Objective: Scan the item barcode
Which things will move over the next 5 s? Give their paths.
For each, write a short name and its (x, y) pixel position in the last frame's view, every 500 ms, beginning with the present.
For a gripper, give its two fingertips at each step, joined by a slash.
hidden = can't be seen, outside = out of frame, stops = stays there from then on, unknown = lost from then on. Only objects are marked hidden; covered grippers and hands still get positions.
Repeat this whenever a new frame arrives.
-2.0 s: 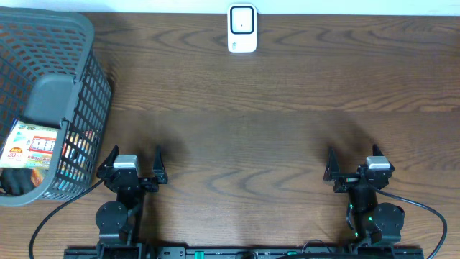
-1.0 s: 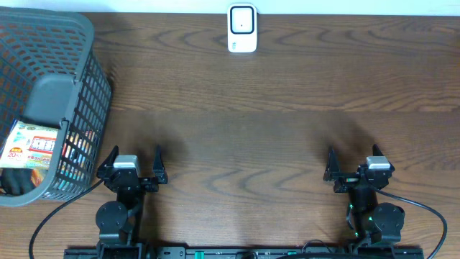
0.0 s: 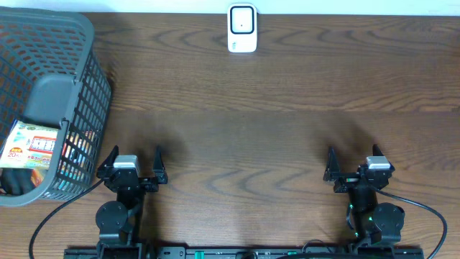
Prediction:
robot's left gripper: (119, 147)/(157, 147) (119, 147)/(158, 147) (140, 143)/(173, 148) (131, 133)/(170, 153) (123, 86)/(164, 97) (49, 41)/(104, 34) outside/(35, 55) outside (0, 157)/(17, 119) (12, 167)/(27, 131) (25, 178)/(41, 144)

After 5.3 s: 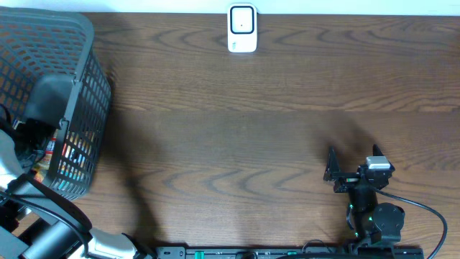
yellow snack bag with blue edges: (45, 148) (45, 147) (45, 145) (32, 136) (15, 106) (59, 71) (179, 71) (269, 109) (286, 119) stops
robot's left gripper: (35, 170)/(52, 137) (49, 173)/(65, 142) (55, 164)/(64, 147) (43, 148)/(45, 145) outside (49, 69)/(49, 67) (210, 75)/(211, 74) (266, 119)/(268, 119) (268, 116)/(286, 118) (237, 109)/(267, 101) (251, 133)/(276, 114)

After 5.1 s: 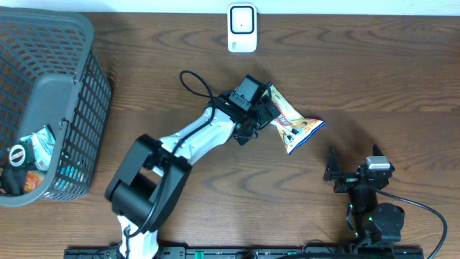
robot's left gripper: (252, 132)/(276, 113) (267, 122)/(271, 119) (273, 114)/(273, 113) (283, 108)/(288, 108) (272, 97)/(281, 97) (195, 23)/(206, 23) (32, 59)/(44, 43) outside/(11, 114) (20, 161)/(36, 143) (32, 152)/(49, 137) (31, 151)/(50, 138)

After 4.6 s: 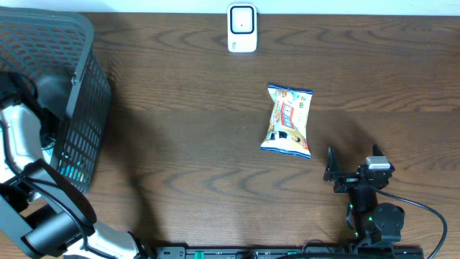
light teal flat packet: (41, 147) (41, 147) hidden hidden hidden hidden (217, 75) (237, 99) (250, 115) (252, 120) (252, 121)
robot's left gripper: (35, 148)/(53, 135) (33, 153)/(52, 141) (40, 158)/(57, 147) (46, 154)/(48, 153) (22, 89)/(24, 87) (82, 42)/(83, 41) (219, 83)/(221, 83) (248, 116)/(250, 116) (238, 115)/(252, 113) (235, 103)/(250, 101) (113, 53)/(130, 43)

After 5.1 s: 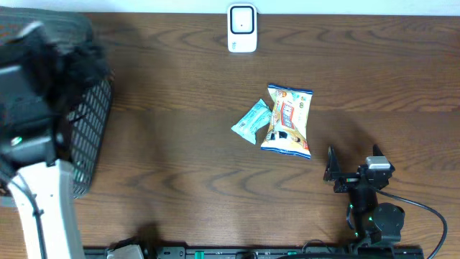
robot's left gripper: (77, 61)/(95, 48) (11, 148)/(26, 126) (21, 182)/(37, 164) (36, 194)/(43, 184) (39, 182)/(41, 179) outside (136, 57)/(139, 56) (209, 89)/(212, 90) (203, 109)/(206, 110) (206, 103)/(226, 106) (183, 66)/(212, 65)

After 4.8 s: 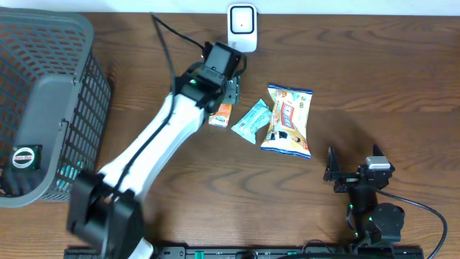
small teal tissue pack: (70, 175) (70, 175) (70, 175) (70, 175) (70, 175) (70, 175) hidden hidden (6, 118) (108, 83) hidden
robot's left gripper: (204, 82)/(230, 84) (83, 55)/(117, 40) (1, 137)/(22, 109) (20, 162)/(35, 133) (55, 170)/(64, 139) (68, 183)/(71, 152) (74, 187)/(77, 159) (70, 173)/(71, 162) outside (95, 80)/(104, 71) (193, 98)/(205, 97)

